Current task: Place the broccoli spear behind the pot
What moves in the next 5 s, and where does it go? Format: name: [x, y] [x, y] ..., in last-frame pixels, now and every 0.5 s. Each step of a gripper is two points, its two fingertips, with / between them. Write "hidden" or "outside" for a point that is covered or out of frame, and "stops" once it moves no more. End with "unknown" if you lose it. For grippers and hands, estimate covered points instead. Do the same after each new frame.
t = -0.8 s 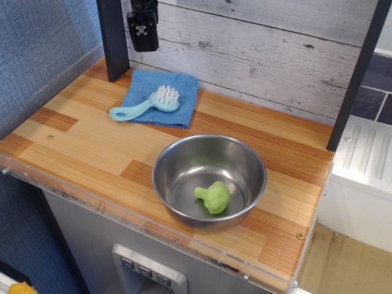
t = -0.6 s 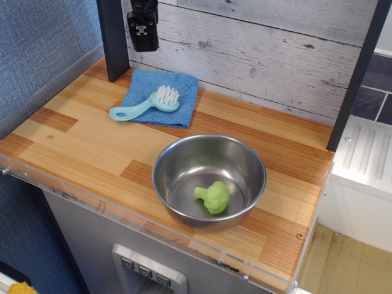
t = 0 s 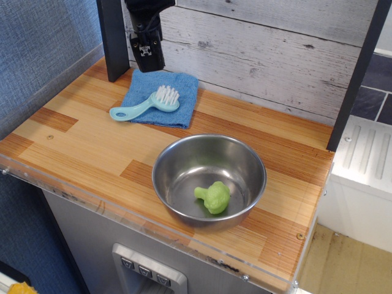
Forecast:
green toy broccoli: [214, 197] [214, 197] [214, 197] [214, 197] [214, 197] [216, 194] [218, 184] [214, 147] [224, 91] [230, 77] [232, 94]
black robot gripper: [152, 70]/[154, 53] [159, 105]/[161, 85] [192, 159]/[196, 136] [202, 195]/[207, 169] [200, 216]/[205, 187] [198, 208]/[201, 192] [197, 196]/[198, 187] [191, 160]/[193, 152] [201, 107]/[203, 98] [210, 92]/[211, 84] [214, 106]/[216, 99]

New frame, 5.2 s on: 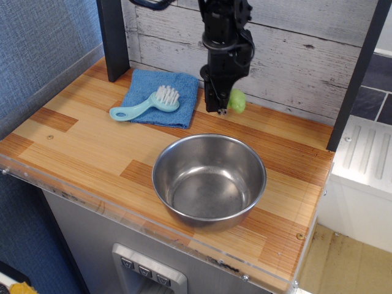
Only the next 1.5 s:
black robot gripper: [216, 111]/[218, 105] [218, 119]/[221, 110] [219, 127]/[224, 105] [217, 127]/[222, 105]

